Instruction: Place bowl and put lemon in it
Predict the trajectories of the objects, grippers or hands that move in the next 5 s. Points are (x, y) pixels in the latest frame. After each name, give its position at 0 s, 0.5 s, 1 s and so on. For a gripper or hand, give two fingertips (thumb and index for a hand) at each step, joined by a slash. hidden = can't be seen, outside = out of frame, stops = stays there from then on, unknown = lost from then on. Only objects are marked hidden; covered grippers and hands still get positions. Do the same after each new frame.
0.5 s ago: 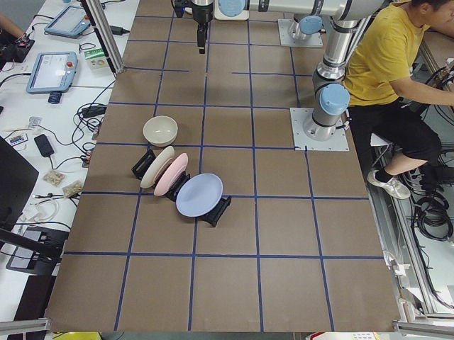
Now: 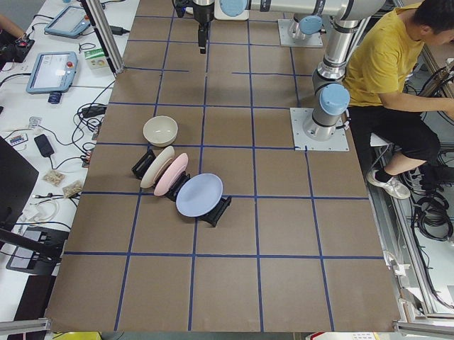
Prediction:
cream bowl: (160, 130) (160, 130) (160, 130) (160, 130) (160, 130) (161, 126) (161, 120) (167, 108) (181, 89) (194, 69) (200, 64)
reacher stick with green handle: hidden hidden (451, 103) (447, 106) (443, 108) (424, 129) (397, 161) (380, 178) (377, 175) (374, 171) (376, 178)
left gripper: (203, 53)/(203, 51) (186, 89)/(185, 86) (170, 123)/(168, 118) (164, 132)/(164, 128) (158, 142)/(159, 137) (156, 142)/(157, 137) (157, 135)/(158, 132) (164, 122)/(165, 120) (178, 102)/(178, 99) (192, 81)/(192, 79) (194, 75)/(195, 73)
hand on the left: outside outside (444, 104)/(440, 110) (432, 103)/(428, 109) (420, 102)/(416, 108) (407, 110)/(403, 116) (395, 124)/(389, 130) (386, 131)/(381, 136) (384, 128)/(379, 134) (381, 125)/(377, 132) (382, 130)/(377, 138)

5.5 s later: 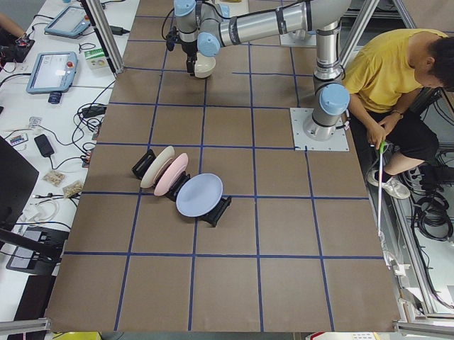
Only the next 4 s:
reacher stick with green handle: (380, 190) (380, 189) (380, 188) (381, 185) (383, 176) (385, 170) (383, 169) (381, 171) (380, 174)
left gripper: (192, 76)/(192, 73) (193, 73)/(194, 70) (195, 71)/(195, 68) (197, 68)/(198, 64) (204, 62)/(203, 59) (208, 58)/(207, 55) stops
right gripper: outside outside outside (205, 58)/(205, 54) (206, 48)/(206, 44) (207, 42)/(207, 38) stops
hand on the left: (384, 140)/(379, 147) (384, 138)/(379, 146) (384, 136)/(379, 144) (384, 135)/(380, 143) (387, 135)/(384, 144) (388, 135)/(386, 144) (389, 135)/(384, 143) (390, 131)/(385, 144) (392, 125)/(387, 144)
hand on the right: (379, 124)/(383, 136) (379, 123)/(383, 135) (378, 122)/(383, 134) (380, 122)/(385, 134) (386, 121)/(390, 133) (389, 122)/(393, 133) (388, 123)/(391, 136) stops

